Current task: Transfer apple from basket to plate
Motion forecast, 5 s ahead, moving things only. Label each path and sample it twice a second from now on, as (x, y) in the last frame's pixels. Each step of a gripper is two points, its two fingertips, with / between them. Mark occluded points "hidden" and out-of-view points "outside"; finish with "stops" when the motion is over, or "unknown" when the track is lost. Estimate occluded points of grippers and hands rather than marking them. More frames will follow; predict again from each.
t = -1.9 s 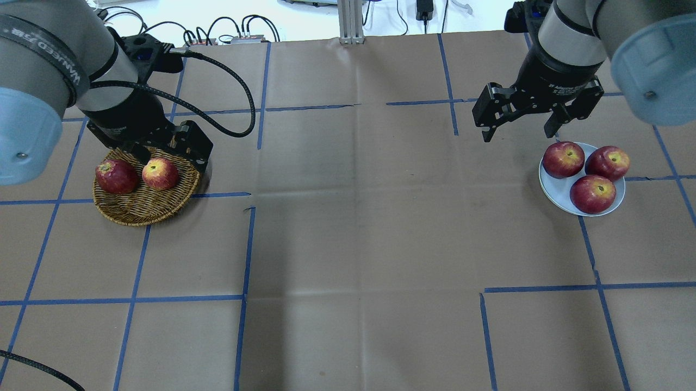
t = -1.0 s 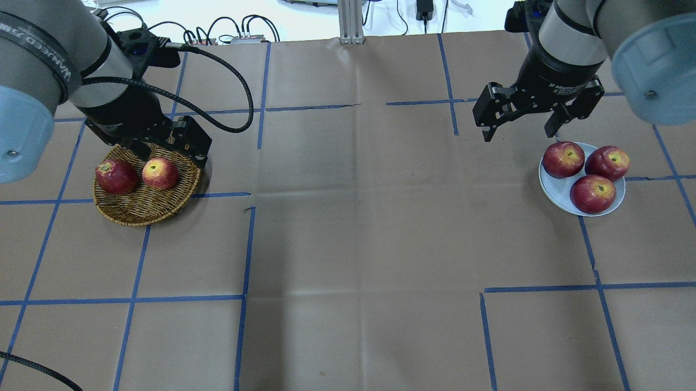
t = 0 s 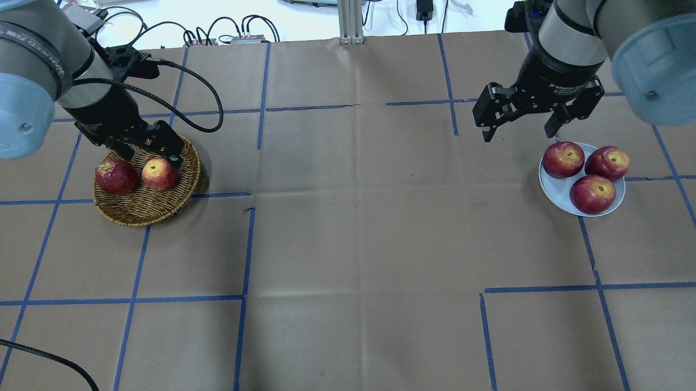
red-yellow apple: (160, 174) (160, 174) (160, 174) (160, 174) (160, 173) (176, 153) (266, 144) (325, 151) (356, 161) (356, 165) (356, 168)
robot's left gripper: (133, 157)/(178, 164) (118, 153)/(152, 165) (131, 159)/(160, 170) (142, 167)/(170, 178) (153, 173)/(170, 179) (174, 151)/(192, 156) (256, 143)/(277, 145) (329, 151)/(350, 153) (346, 163)/(366, 165) (346, 168)/(365, 171) (336, 161)/(372, 165)

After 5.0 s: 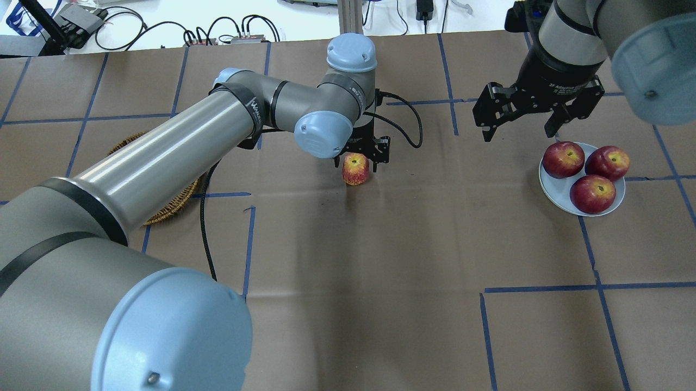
red-yellow apple: (356, 168) (356, 168) (356, 168) (356, 168) (356, 168) (356, 168) (356, 168) (356, 168) (365, 150) (457, 122) (563, 119)
robot's left gripper: (336, 160)/(372, 164) (301, 129)/(343, 133) (204, 120)/(253, 126) (161, 152)/(213, 156) (150, 147)/(205, 151) stops
robot's right gripper: (488, 136)/(545, 133) (488, 136)/(545, 133) (488, 134)/(545, 131) (466, 122)/(523, 121) (378, 131)/(426, 132) (345, 148)/(387, 149) (339, 162)/(377, 163) (342, 169)/(372, 170) (353, 152)/(374, 153) (442, 121)/(466, 121) (554, 119)/(579, 116)

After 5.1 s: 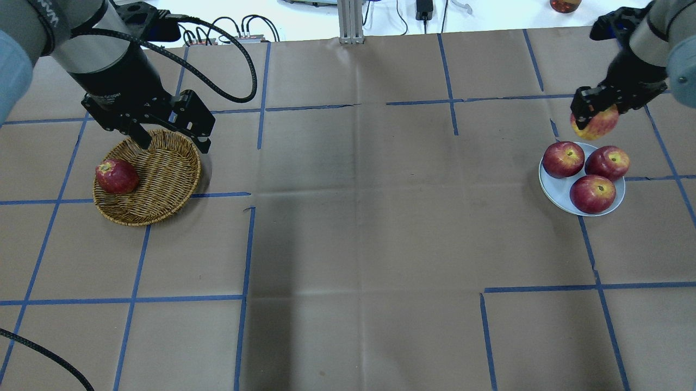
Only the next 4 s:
red-yellow apple: (595, 119) (609, 143) (604, 151) (602, 155) stops
robot's right gripper: (579, 124)/(604, 120) (595, 147)/(618, 143) (590, 155)/(613, 151) (589, 157)/(611, 153) (593, 151)/(635, 143) (595, 121)/(642, 110) (541, 115)/(594, 106) (494, 127)/(549, 120) (495, 125)/(551, 117)

